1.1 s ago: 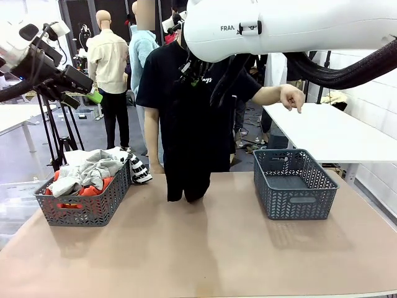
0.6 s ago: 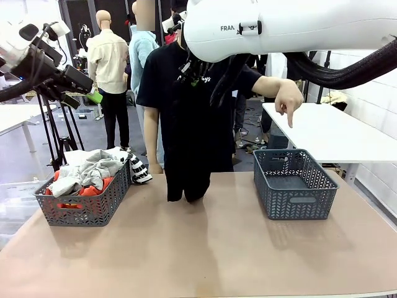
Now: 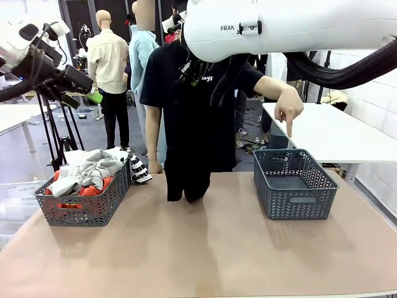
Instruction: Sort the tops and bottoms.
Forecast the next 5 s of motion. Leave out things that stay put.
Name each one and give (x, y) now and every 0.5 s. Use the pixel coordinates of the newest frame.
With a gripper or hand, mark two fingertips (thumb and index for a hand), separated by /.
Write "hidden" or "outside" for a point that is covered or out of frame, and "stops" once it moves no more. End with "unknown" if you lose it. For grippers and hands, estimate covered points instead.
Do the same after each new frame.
black garment: (189, 140) (189, 140) (223, 104) (286, 79) (281, 90) (295, 113) (310, 99) (322, 92) (290, 147) (292, 150) (292, 159)
hand on the left: (162, 173)/(158, 178) (169, 174)/(166, 179) (172, 173)/(169, 179) (174, 172)/(170, 179) (174, 172)/(170, 178) (174, 171)/(170, 177) (177, 171)/(173, 177) (179, 170)/(175, 176) (179, 166)/(177, 171) outside outside
hand on the right: (281, 121)/(290, 137) (285, 119)/(293, 135) (285, 114)/(293, 129) outside outside outside outside outside outside outside outside
robot's right gripper: (198, 84)/(196, 85) (198, 84)/(196, 85) (234, 49)/(231, 50) (302, 14)/(298, 16) (294, 18)/(290, 19) (312, 58)/(309, 59) (327, 45)/(323, 47) (338, 25)/(334, 26) (302, 98)/(299, 100) (305, 108)/(302, 109) (304, 122)/(301, 123)

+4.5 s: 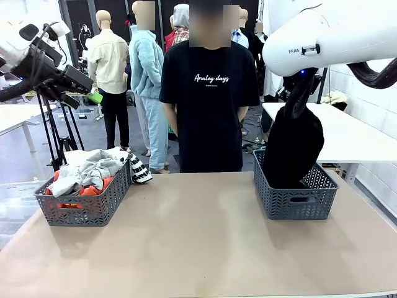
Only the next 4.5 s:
black garment: (292, 150) (292, 159) (292, 167) (292, 173) (291, 177) (290, 182) stops
robot's right gripper: (305, 108)/(302, 109) (304, 122)/(301, 123) (300, 148)/(297, 149) (299, 153)/(297, 153) (291, 173)/(288, 173) (295, 166)/(285, 167) (303, 163)/(282, 164) stops

